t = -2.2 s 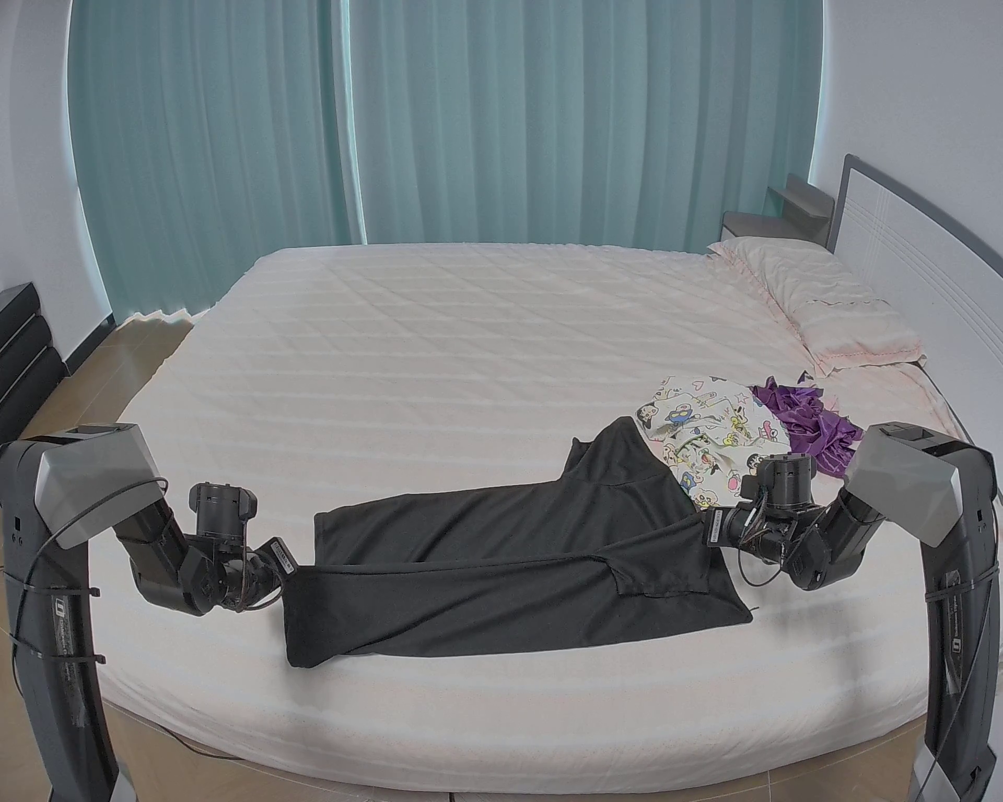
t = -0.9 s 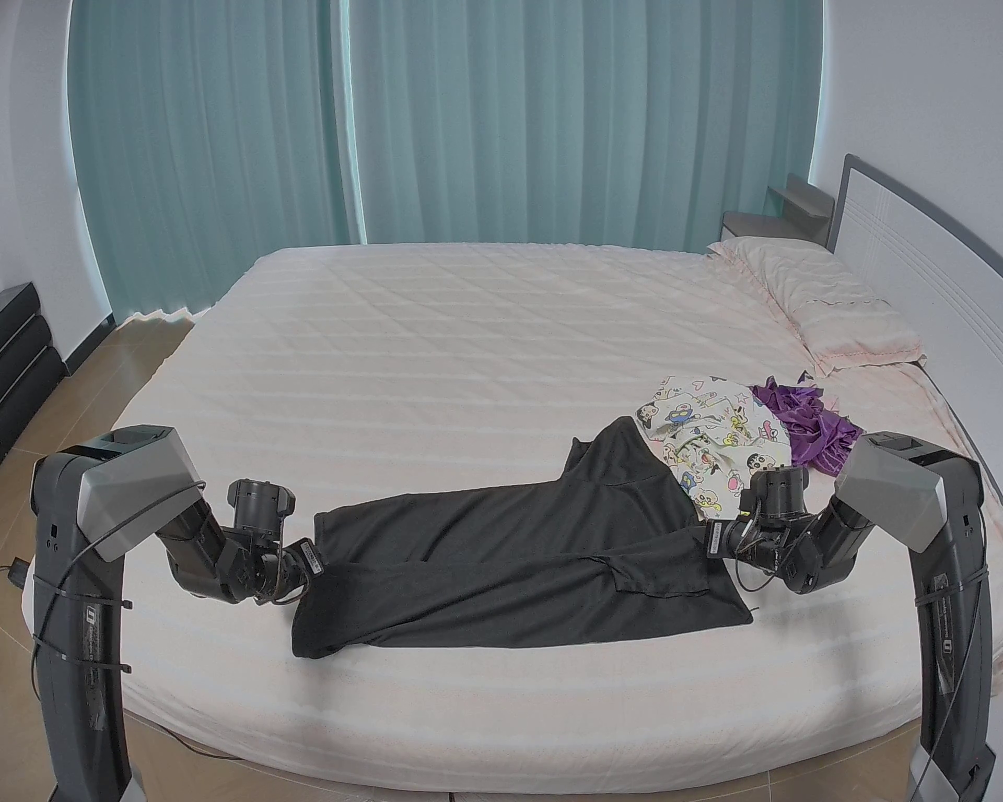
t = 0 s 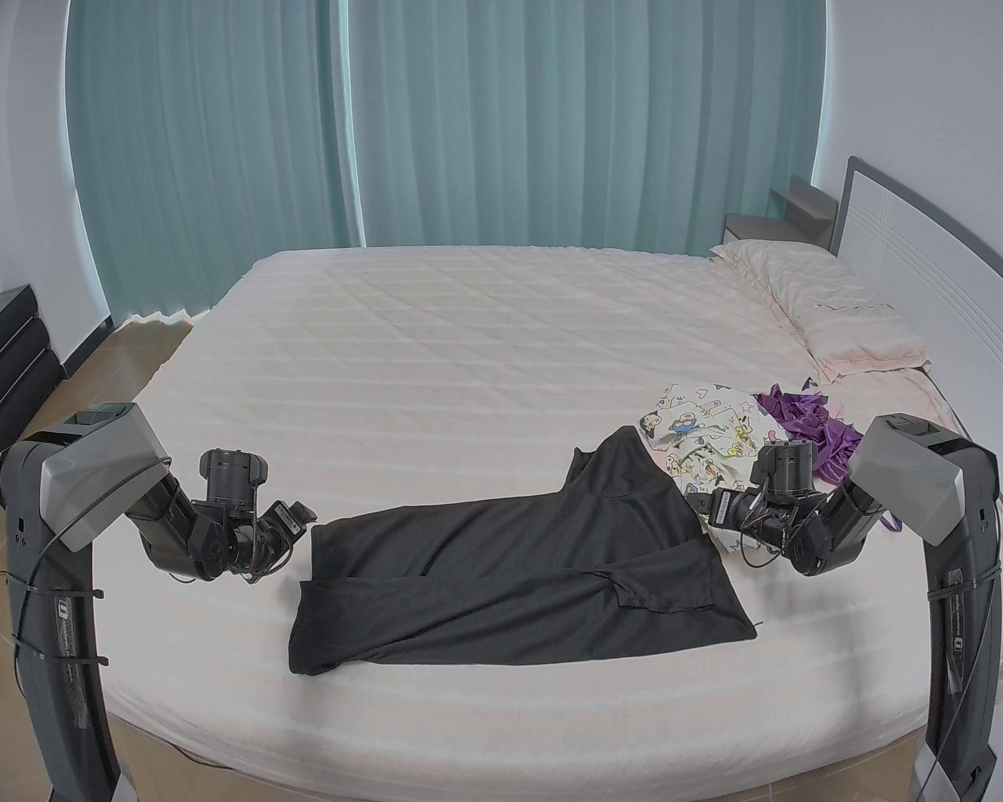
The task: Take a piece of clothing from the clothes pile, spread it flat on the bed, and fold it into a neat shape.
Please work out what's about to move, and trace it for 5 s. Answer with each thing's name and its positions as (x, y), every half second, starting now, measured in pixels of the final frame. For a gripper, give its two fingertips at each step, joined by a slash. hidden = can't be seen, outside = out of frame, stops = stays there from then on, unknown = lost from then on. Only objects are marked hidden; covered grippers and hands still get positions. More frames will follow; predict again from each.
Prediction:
black T-shirt: (534, 572) (536, 616) stops
robot's left gripper: (270, 563)/(314, 519) (274, 566)/(318, 523) (279, 575)/(332, 546) (298, 580)/(354, 558) (295, 587)/(354, 574) (314, 585)/(333, 581) (319, 576)/(322, 575) (310, 561)/(313, 559) (305, 571)/(308, 569) (304, 567)/(306, 565) (292, 548)/(294, 545)
robot's right gripper: (694, 495)/(746, 506) (687, 495)/(740, 507) (678, 499)/(732, 510) (669, 494)/(723, 505) (660, 486)/(714, 496) (652, 485)/(707, 495) (641, 481)/(695, 490) (633, 473)/(686, 482) (620, 481)/(666, 487) (653, 474)/(656, 474) (671, 465)/(674, 466)

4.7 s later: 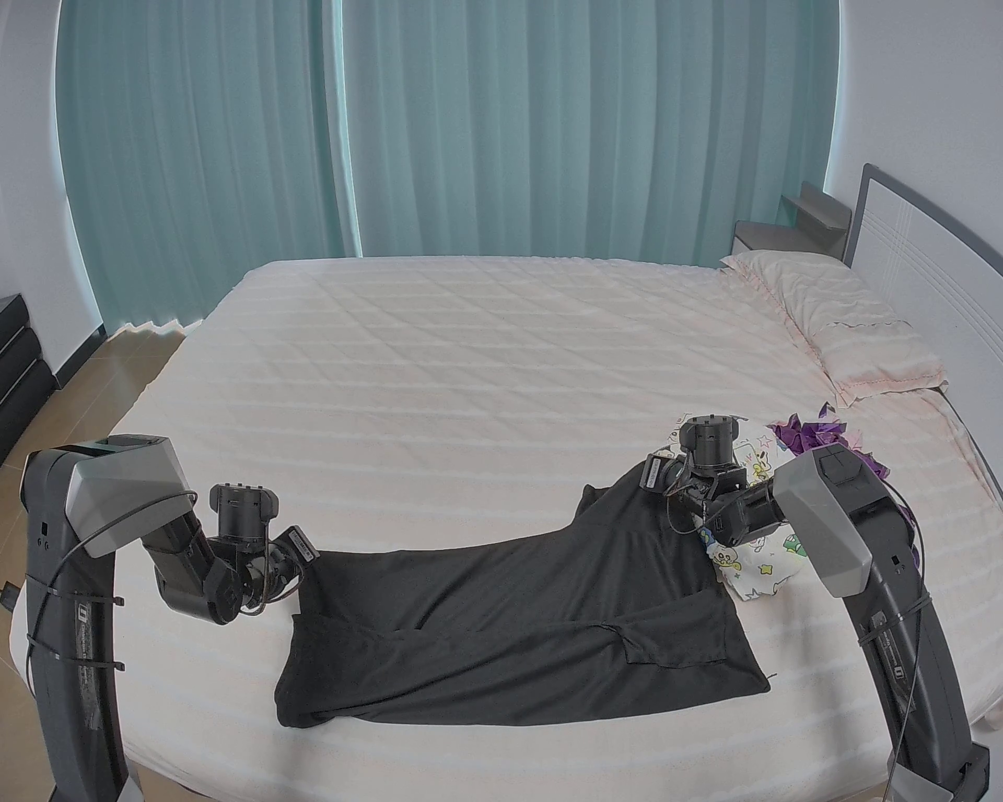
black T-shirt: (533, 619) (528, 616) (527, 610) (526, 609) (527, 619) (528, 632) (528, 644) stops
robot's left gripper: (299, 557)/(302, 555) (290, 546)/(292, 544) (283, 535)/(285, 532) (282, 537)/(285, 535) (279, 554)/(281, 552) (278, 577)/(281, 575) (279, 615)/(282, 614) (262, 645)/(301, 638) (257, 625)/(302, 587) (277, 612)/(317, 568) (279, 623)/(320, 580)
robot's right gripper: (659, 462)/(661, 463) (678, 462)/(681, 462) (686, 441)/(689, 442) (688, 448)/(691, 449) (707, 481)/(710, 482) (729, 517)/(732, 517) (733, 567)/(736, 567) (709, 600)/(754, 594) (691, 568)/(746, 568) (672, 586)/(726, 593) (706, 594)/(709, 594)

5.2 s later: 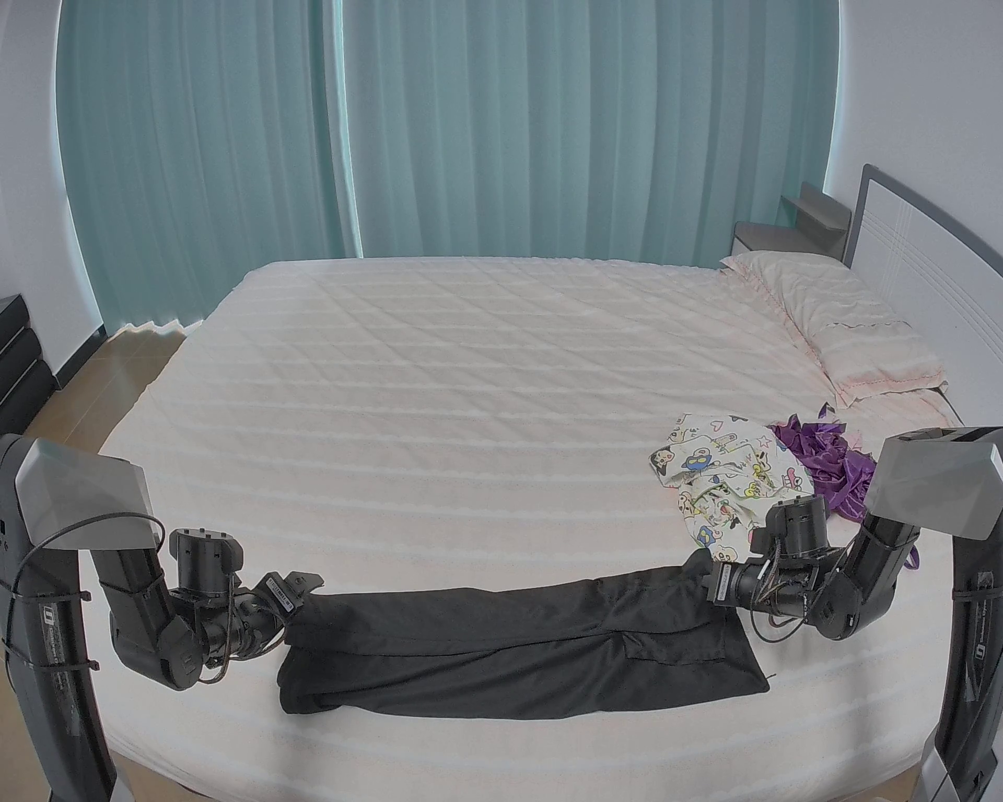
robot's right gripper: (706, 579)/(709, 580) (705, 559)/(709, 559) (678, 546)/(733, 549) (627, 542)/(686, 540) (622, 551)/(682, 549) (616, 560)/(676, 557) (582, 569)/(647, 566) (590, 578)/(646, 574) (619, 579)/(623, 579) (603, 553)/(613, 553) (599, 534)/(662, 536)

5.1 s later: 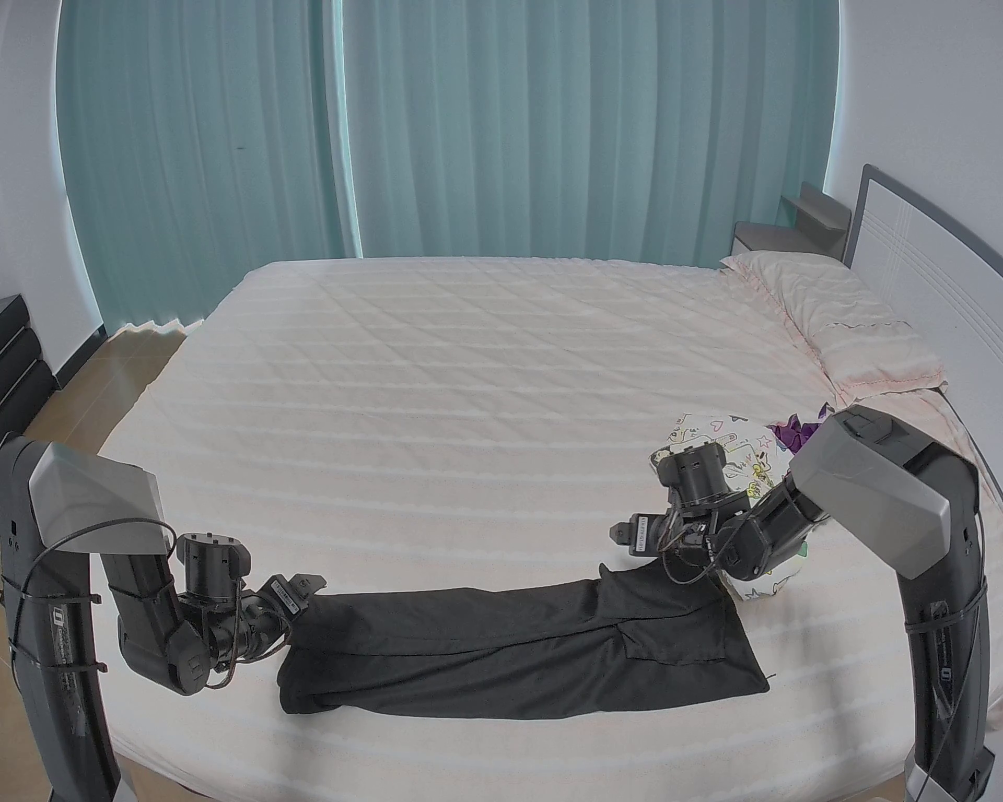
black T-shirt: (528, 645) (528, 645) (528, 645) (529, 644) (530, 640) (530, 632) (530, 609) stops
robot's left gripper: (280, 624)/(322, 582) (280, 624)/(322, 582) (280, 624)/(322, 582) (280, 625)/(322, 582) (280, 624)/(322, 582) (281, 624)/(322, 582) (281, 607)/(320, 562) (283, 583)/(331, 546) (288, 594)/(343, 575) (291, 587)/(346, 577) (310, 578)/(313, 578)
robot's right gripper: (614, 530)/(677, 533) (643, 543)/(703, 547) (673, 551)/(677, 551) (695, 533)/(698, 534) (672, 526)/(722, 534) (681, 523)/(734, 559) (680, 516)/(724, 564) (677, 532)/(723, 577) (674, 538)/(721, 581) (670, 540)/(719, 582) (679, 542)/(733, 575)

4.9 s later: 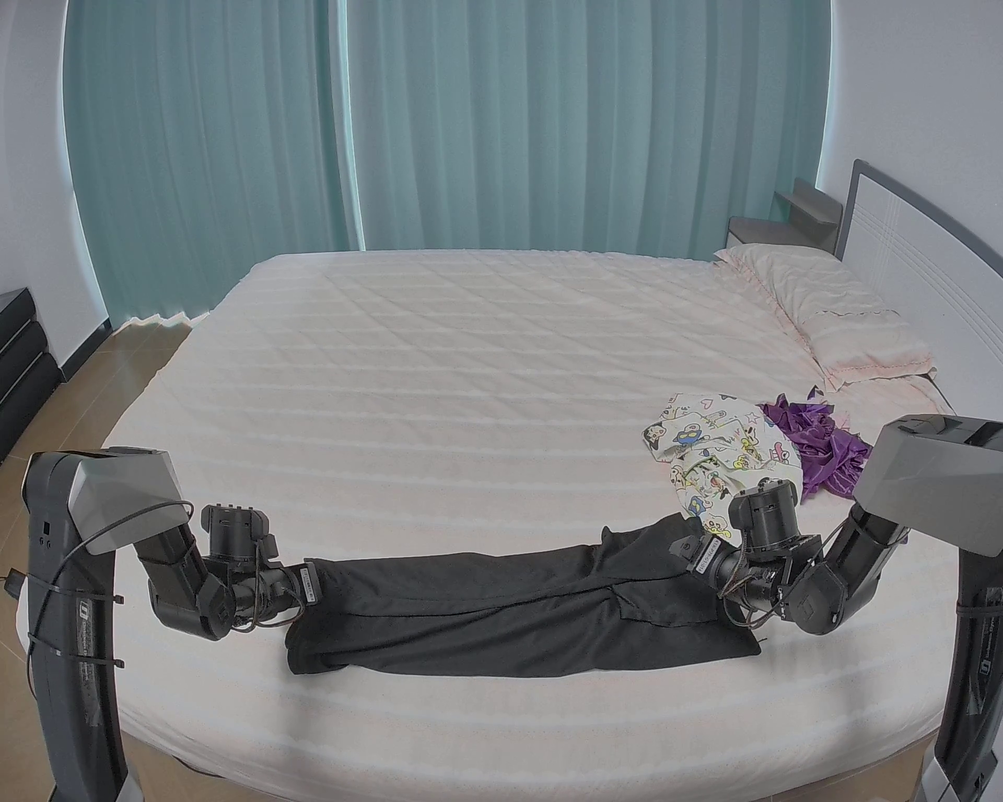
black T-shirt: (530, 608) (528, 606) (527, 605) (525, 604) (523, 603) (517, 586) (515, 580) (519, 595) (526, 600) stops
robot's left gripper: (312, 582)/(315, 581) (301, 562)/(304, 561) (296, 552)/(299, 551) (295, 549)/(298, 548) (294, 539)/(296, 537) (292, 516)/(295, 514) (287, 496)/(289, 494) (289, 542)/(292, 541) (291, 586)/(299, 583) (265, 598)/(320, 579) (278, 583)/(333, 568)
robot's right gripper: (676, 546)/(729, 581) (667, 540)/(720, 570) (653, 540)/(705, 569) (677, 550)/(680, 552) (692, 523)/(695, 525) (704, 478)/(707, 480) (701, 468)/(703, 470) (707, 516)/(710, 517) (703, 547)/(716, 553) (698, 531)/(750, 560) (706, 548)/(753, 587)

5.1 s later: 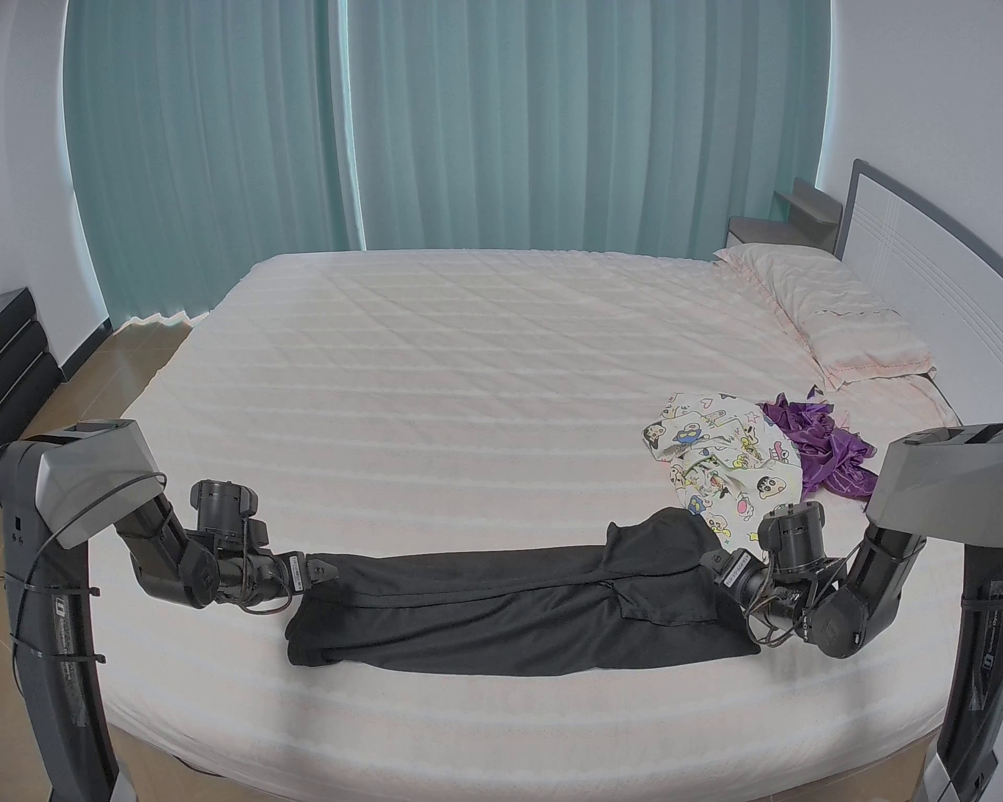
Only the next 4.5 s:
robot's left gripper: (279, 584)/(335, 573) (290, 592)/(346, 588) (294, 605)/(352, 604) (294, 599)/(352, 600) (298, 598)/(357, 599) (298, 601)/(357, 601) (298, 601)/(357, 601) (301, 583)/(359, 577) (299, 590)/(357, 584) (298, 592)/(355, 586)
robot's right gripper: (707, 558)/(754, 596) (703, 572)/(751, 609) (700, 576)/(749, 612) (699, 574)/(747, 610) (698, 569)/(747, 605) (696, 591)/(749, 616) (694, 614)/(748, 634) stops

